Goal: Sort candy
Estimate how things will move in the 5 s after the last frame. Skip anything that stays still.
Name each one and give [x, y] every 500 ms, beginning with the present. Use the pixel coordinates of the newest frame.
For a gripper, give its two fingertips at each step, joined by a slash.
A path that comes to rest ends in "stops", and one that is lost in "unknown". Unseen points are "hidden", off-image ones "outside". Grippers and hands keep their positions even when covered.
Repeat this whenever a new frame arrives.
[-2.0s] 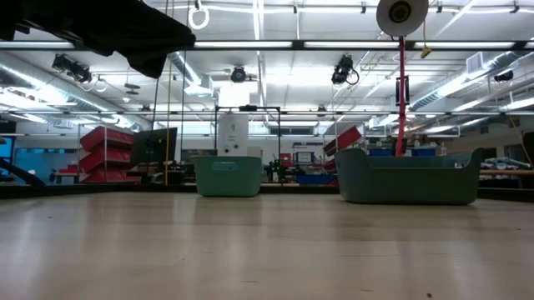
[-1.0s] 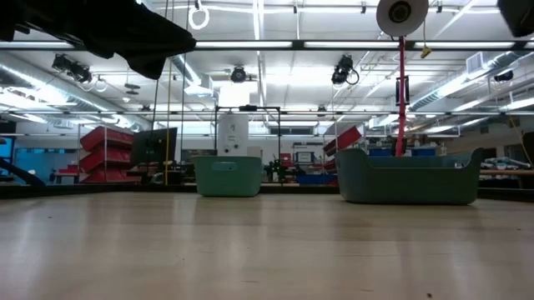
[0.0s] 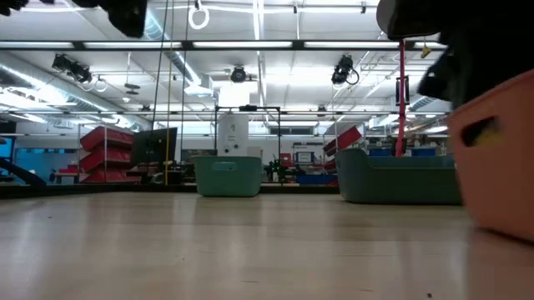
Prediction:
orange plastic basket: [526, 158] [488, 162] [452, 165] [442, 165] [442, 165] [416, 165] [357, 166] [224, 166] [200, 166] [219, 166] [238, 166]
robot's left gripper: outside outside outside outside outside outside outside outside outside [90, 159]/[90, 159] [143, 143]/[143, 143]
robot's right gripper: [469, 139]/[469, 139] [390, 140]/[390, 140] [330, 133]/[330, 133] [339, 89]/[339, 89] outside outside [476, 165]/[476, 165] [323, 176]/[323, 176] [339, 182]/[339, 182] [301, 159]/[301, 159] [302, 157]/[302, 157]

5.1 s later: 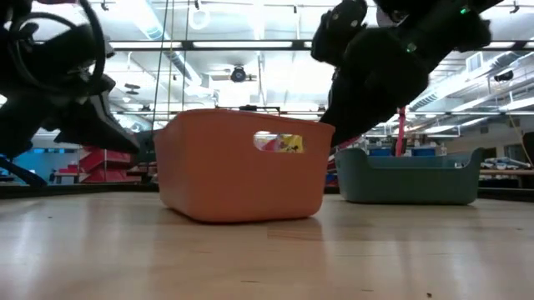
orange plastic basket: [242, 166] [233, 165] [224, 165] [213, 165] [201, 166] [189, 167] [178, 168] [168, 168] [159, 169] [161, 169] [167, 171]
robot's left gripper: [139, 148]/[139, 148] [111, 155]/[111, 155] [93, 130]/[93, 130] [71, 123]/[71, 123] [126, 91]/[126, 91] [137, 65]/[137, 65] [96, 46]/[96, 46] [94, 96]/[93, 96] [91, 117]/[91, 117] [93, 166]/[93, 166] [91, 176]/[91, 176]
robot's right gripper: [303, 154]/[303, 154] [339, 176]/[339, 176] [327, 160]/[327, 160] [312, 150]/[312, 150] [314, 186]/[314, 186] [251, 198]/[251, 198] [217, 165]/[217, 165] [214, 158]/[214, 158] [249, 125]/[249, 125] [248, 123]/[248, 123] [248, 128]/[248, 128]

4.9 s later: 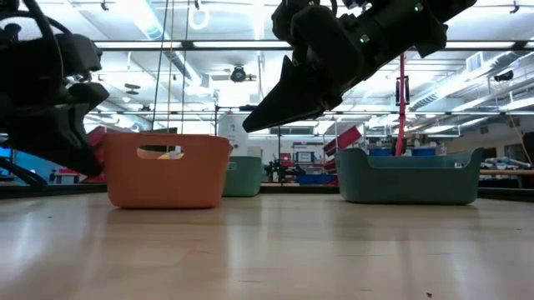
orange plastic basket: [167, 171] [167, 171] [170, 171] [171, 172] [171, 172] [171, 172] [171, 172] [170, 172] [160, 171] [154, 170] [154, 170]
robot's left gripper: [98, 172]/[98, 172] [102, 150]/[102, 150] [110, 159]/[110, 159] [95, 138]/[95, 138] [129, 70]/[129, 70] [143, 80]/[143, 80] [118, 97]/[118, 97] [119, 134]/[119, 134] [114, 131]/[114, 131] [124, 122]/[124, 122] [172, 77]/[172, 77]
robot's right gripper: [247, 126]/[247, 126] [250, 132]/[250, 132] [250, 132]/[250, 132] [266, 139]/[266, 139] [270, 115]/[270, 115] [278, 121]/[278, 121] [272, 126]/[272, 126] [250, 168]/[250, 168] [224, 186]/[224, 186] [234, 182]/[234, 182] [243, 118]/[243, 118]

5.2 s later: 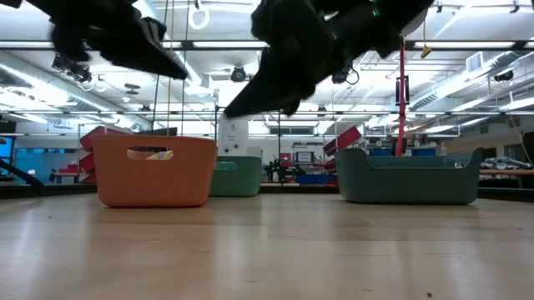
robot's left gripper: [184, 78]/[184, 78] [191, 69]/[191, 69] [191, 69]/[191, 69] [190, 69]/[190, 69] [140, 105]/[140, 105] [128, 161]/[128, 161] [118, 163]/[118, 163] [108, 161]/[108, 161] [110, 155]/[110, 155] [99, 160]/[99, 160] [71, 162]/[71, 162]
robot's right gripper: [229, 111]/[229, 111] [207, 154]/[207, 154] [214, 159]/[214, 159] [217, 157]/[217, 157] [237, 170]/[237, 170] [234, 166]/[234, 166] stops

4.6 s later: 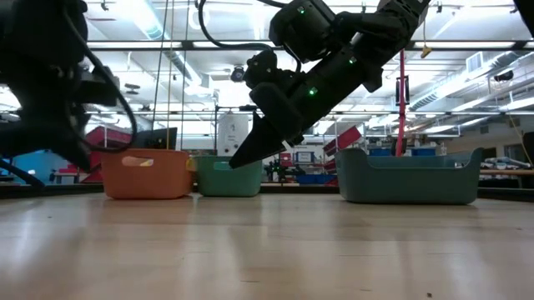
orange plastic basket: [147, 173] [147, 173] [147, 173] [147, 173] [147, 173] [148, 173] [149, 173] [149, 173] [154, 174] [158, 174] [159, 175]
robot's left gripper: [90, 166]/[90, 166] [93, 138]/[93, 138] [108, 110]/[108, 110] [100, 143]/[100, 143] [104, 145]/[104, 145] [116, 143]/[116, 143] [111, 157]/[111, 157] [108, 156]/[108, 156] [114, 154]/[114, 154] [122, 154]/[122, 154] [125, 153]/[125, 153]

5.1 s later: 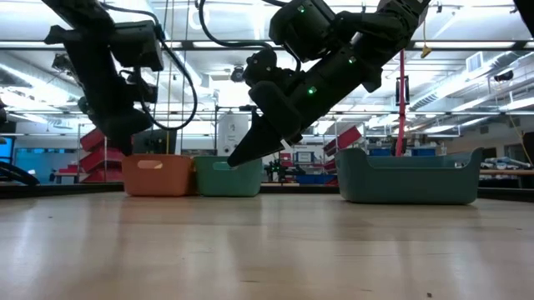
dark gray-green plastic basket: [408, 178] [408, 178] [408, 178] [408, 178] [408, 178] [400, 177] [365, 176] [347, 174] [345, 171] [365, 170] [365, 170]
robot's left gripper: [126, 153]/[126, 153] [132, 153]/[132, 153] [125, 153]/[125, 154] [137, 136]/[138, 136] [166, 93]/[166, 93] [158, 89]/[158, 89] [153, 97]/[153, 96] stops
robot's right gripper: [231, 162]/[231, 162] [231, 162]/[231, 162] [236, 148]/[236, 148] [306, 107]/[306, 107] [348, 118]/[348, 118] [342, 162]/[342, 162] [305, 152]/[305, 152] [304, 145]/[304, 145] [372, 154]/[372, 154] [400, 127]/[400, 127] [398, 54]/[398, 54]

